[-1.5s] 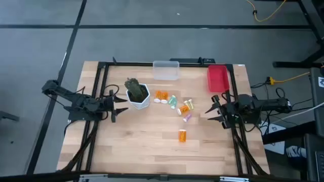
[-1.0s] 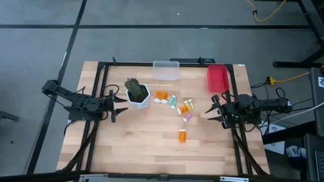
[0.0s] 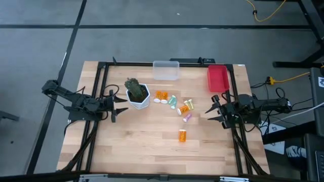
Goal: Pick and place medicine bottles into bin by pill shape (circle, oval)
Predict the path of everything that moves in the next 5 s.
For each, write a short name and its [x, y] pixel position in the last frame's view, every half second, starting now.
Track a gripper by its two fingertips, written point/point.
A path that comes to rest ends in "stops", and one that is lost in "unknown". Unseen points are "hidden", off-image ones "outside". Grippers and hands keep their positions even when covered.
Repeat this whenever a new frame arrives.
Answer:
robot's right gripper: [208, 119]/[205, 113] [208, 119]/[205, 113] [208, 119]/[205, 113] [208, 118]/[205, 112] [206, 114]/[204, 108] [204, 109]/[202, 104] [206, 100]/[206, 95] [198, 100]/[200, 96] [193, 101]/[196, 98] [191, 104]/[194, 101] [191, 105]/[195, 102]

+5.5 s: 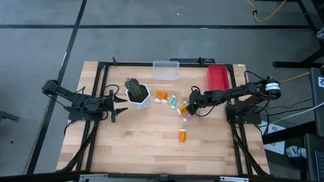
small yellow bottle: hidden hidden hidden [198, 73] [192, 70] [179, 69] [175, 71] [172, 73] [169, 75] stops
robot's left gripper: [128, 101]/[129, 108] [128, 101]/[129, 108] [128, 101]/[129, 107] [126, 93]/[128, 99] [127, 96]/[129, 103] [127, 96]/[129, 103] [127, 96]/[129, 103] [127, 96]/[129, 103] [129, 103]/[129, 109] [136, 111]/[135, 118] [150, 125]/[149, 133]
robot's right gripper: [192, 104]/[194, 102] [193, 98]/[195, 97] [199, 82]/[202, 80] [197, 76]/[200, 74] [185, 73]/[188, 71] [176, 71]/[178, 68] [172, 70]/[174, 68] [170, 70]/[174, 67] [168, 71]/[171, 67] [173, 70]/[176, 66] [174, 72]/[177, 68]

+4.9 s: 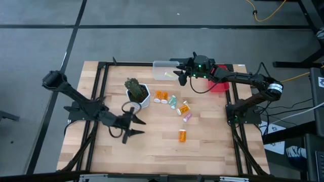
robot's left gripper: [147, 124]/[145, 132] [160, 121]/[161, 129] [160, 120]/[163, 127] [161, 120]/[163, 127] [161, 120]/[163, 127] [160, 110]/[163, 117] [159, 106]/[163, 111] [161, 112]/[163, 119] [152, 124]/[153, 132] [144, 119]/[146, 126] [145, 118]/[147, 125]
robot's right gripper: [174, 72]/[176, 67] [181, 74]/[184, 70] [179, 84]/[181, 79] [178, 86]/[180, 81] [179, 92]/[181, 88] [176, 95]/[178, 91] [169, 98]/[171, 93] [166, 100]/[168, 95] [165, 99]/[167, 95] [161, 97]/[163, 93] [162, 95]/[163, 89]

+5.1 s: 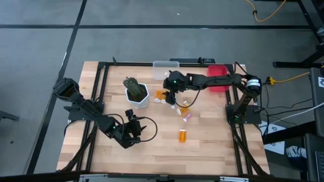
robot's right gripper: [163, 94]/[164, 89] [162, 90]/[163, 85] [160, 91]/[163, 83] [163, 93]/[168, 88] [162, 97]/[168, 91] [167, 95]/[168, 86] [171, 101]/[168, 92] [170, 103]/[166, 95] [169, 105]/[164, 97] [168, 105]/[166, 97] [169, 94]/[170, 88]

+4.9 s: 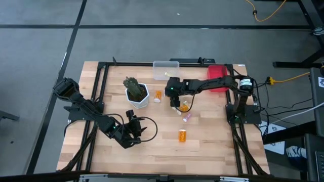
orange pill bottle: [168, 95] hidden hidden hidden hidden hidden hidden [218, 81] stops
robot's right gripper: [169, 96]/[169, 90] [187, 82]/[189, 77] [210, 74]/[215, 71] [218, 79]/[223, 76] [217, 80]/[223, 76] [211, 82]/[218, 77] [184, 86]/[188, 82] [179, 105]/[181, 98] [182, 114]/[182, 106] stops

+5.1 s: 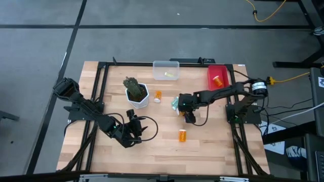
orange pill bottle: [182, 111] [182, 111] [182, 110] hidden hidden hidden hidden hidden [219, 86] [219, 87] [217, 88]
robot's right gripper: [183, 116]/[183, 108] [182, 115]/[182, 108] [182, 114]/[182, 109] [186, 106]/[187, 100] [194, 97]/[194, 91] [207, 87]/[209, 82] [218, 80]/[224, 78] [219, 76]/[225, 74] [218, 77]/[225, 75] [212, 77]/[219, 74] [193, 83]/[198, 79]

